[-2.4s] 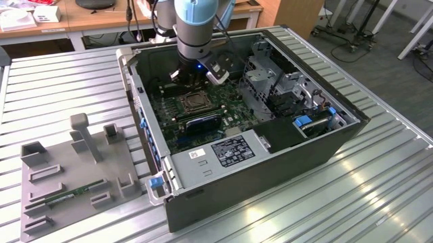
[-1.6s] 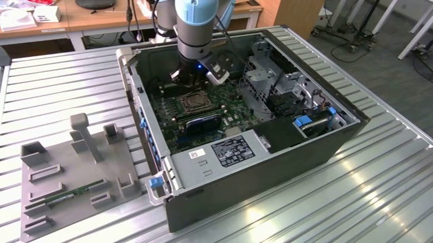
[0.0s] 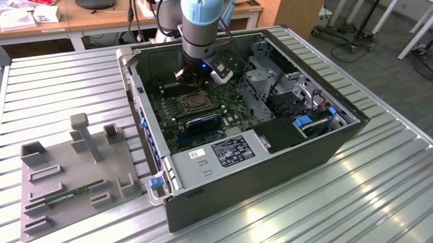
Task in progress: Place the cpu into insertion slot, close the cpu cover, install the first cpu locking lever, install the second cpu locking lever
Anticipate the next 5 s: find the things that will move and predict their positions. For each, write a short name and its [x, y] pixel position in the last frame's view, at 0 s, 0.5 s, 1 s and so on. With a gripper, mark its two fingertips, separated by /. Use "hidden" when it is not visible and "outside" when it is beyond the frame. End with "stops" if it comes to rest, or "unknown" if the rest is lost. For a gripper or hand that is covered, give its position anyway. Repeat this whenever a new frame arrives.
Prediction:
gripper: [196, 89]/[196, 89] [197, 89]/[196, 89] [197, 89]/[197, 89] [197, 89]/[197, 89] [197, 87]/[197, 87] [197, 86]/[197, 86] [194, 87]/[194, 87] [191, 88]/[191, 88] [188, 89]/[188, 89] stops

